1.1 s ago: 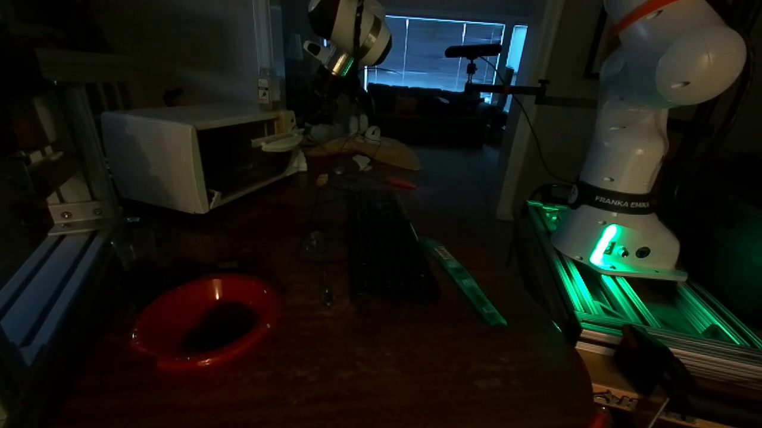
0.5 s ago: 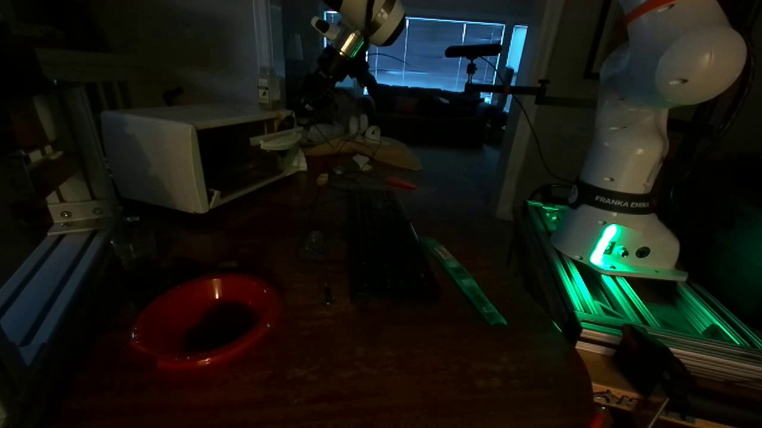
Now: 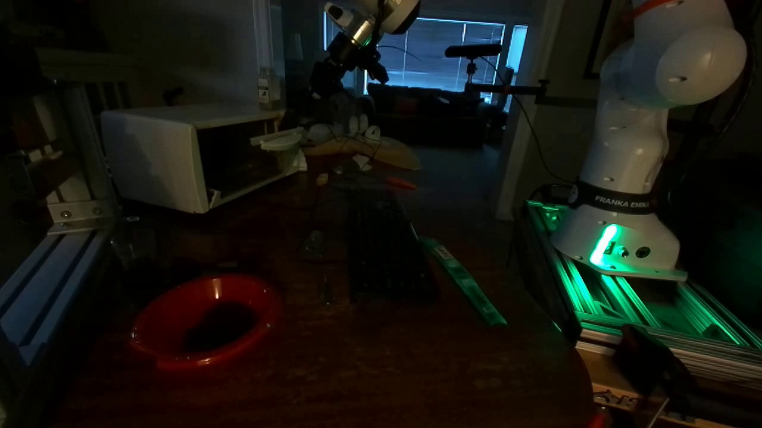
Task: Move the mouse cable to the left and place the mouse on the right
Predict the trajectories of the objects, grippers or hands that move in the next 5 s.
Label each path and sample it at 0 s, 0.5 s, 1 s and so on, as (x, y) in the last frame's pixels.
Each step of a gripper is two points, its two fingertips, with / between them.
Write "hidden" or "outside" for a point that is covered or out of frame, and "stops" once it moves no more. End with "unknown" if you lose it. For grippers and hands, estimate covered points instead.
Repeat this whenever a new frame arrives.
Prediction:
gripper: (307, 105)/(307, 106) (309, 68)/(309, 68) (327, 71)/(327, 72) (336, 99)/(336, 99) (336, 124)/(336, 124) (328, 126)/(328, 126) (314, 126)/(314, 126) (309, 138)/(309, 138) (312, 160)/(311, 160) (313, 152)/(309, 156) (321, 131)/(310, 140)

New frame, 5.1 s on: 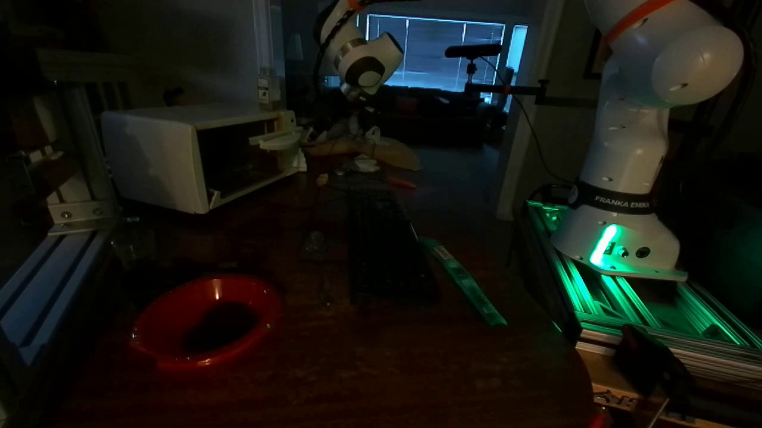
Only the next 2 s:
gripper: (324, 130)/(312, 139) (344, 120)/(332, 129) (354, 116)/(345, 125) (356, 101)/(350, 105) (359, 93)/(354, 94)

